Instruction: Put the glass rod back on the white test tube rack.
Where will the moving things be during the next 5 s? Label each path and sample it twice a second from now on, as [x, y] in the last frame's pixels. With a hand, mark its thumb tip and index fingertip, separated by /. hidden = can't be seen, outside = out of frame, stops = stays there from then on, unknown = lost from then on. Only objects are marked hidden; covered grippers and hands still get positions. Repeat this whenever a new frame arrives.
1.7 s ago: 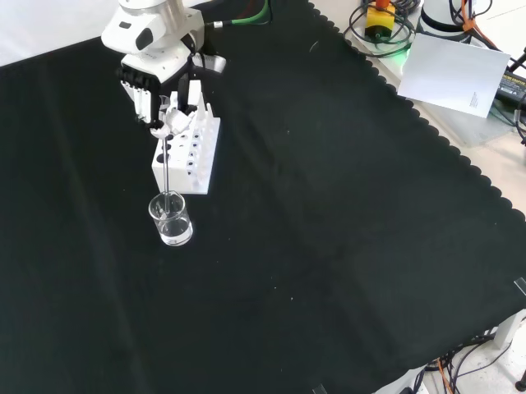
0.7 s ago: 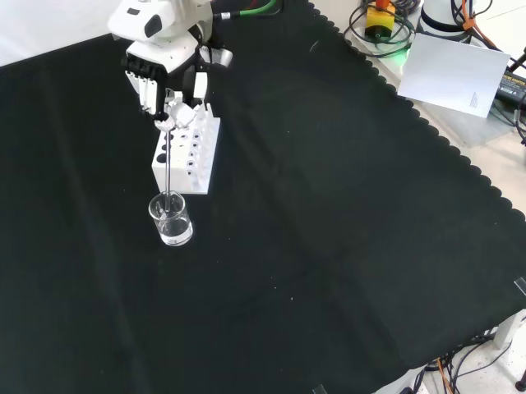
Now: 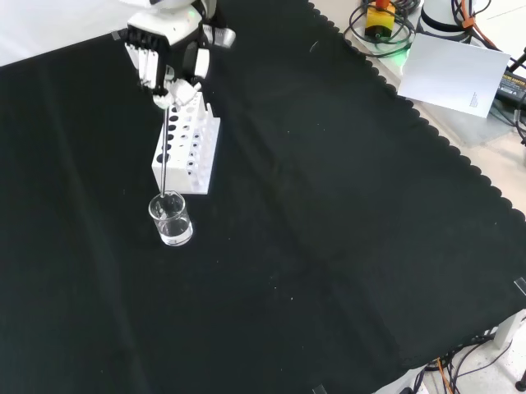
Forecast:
glass rod: [165, 144] [162, 132] [159, 119] [155, 106] [151, 94] [149, 80] [151, 68] [156, 63] [160, 60] [165, 55] [169, 50]
white robot hand: [174, 98]/[165, 103] [171, 85]/[161, 89] [168, 72]/[158, 75] [165, 60]/[154, 61] [161, 50]/[149, 51] [158, 37]/[146, 38] [159, 27]/[147, 27] [165, 22]/[153, 20] [170, 19]/[159, 17] [177, 13]/[165, 11] [182, 7]/[171, 4]

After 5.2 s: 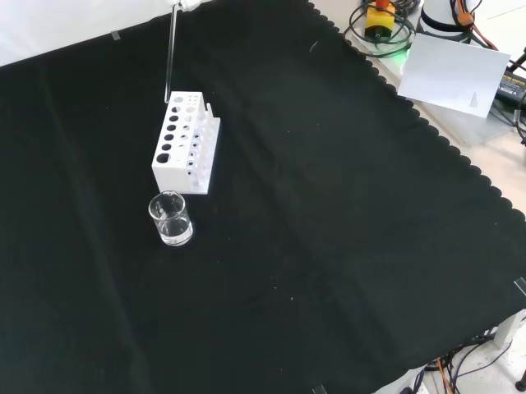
glass rod: [171, 48] [177, 64] [177, 67] [175, 69] [170, 70] [168, 72] [168, 74] [169, 79] [172, 91] [166, 100] [165, 102]
white robot hand: [184, 5]/[173, 2] [187, 23]/[175, 21] [186, 25]/[174, 24] [184, 27]/[172, 26] [178, 28]/[167, 27] [176, 32]/[165, 30] [175, 34]/[164, 34] [177, 39]/[165, 38] [178, 52]/[167, 52] [170, 61]/[159, 62] [168, 63]/[157, 64]

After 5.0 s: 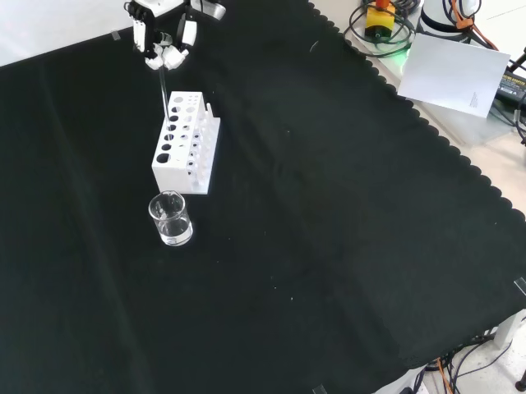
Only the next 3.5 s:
white robot hand: [168, 63]/[157, 64] [169, 67]/[158, 69] [168, 69]/[157, 71] [169, 72]/[158, 74] [175, 74]/[160, 75] [176, 66]/[142, 69] [173, 52]/[136, 54] [176, 41]/[137, 42]

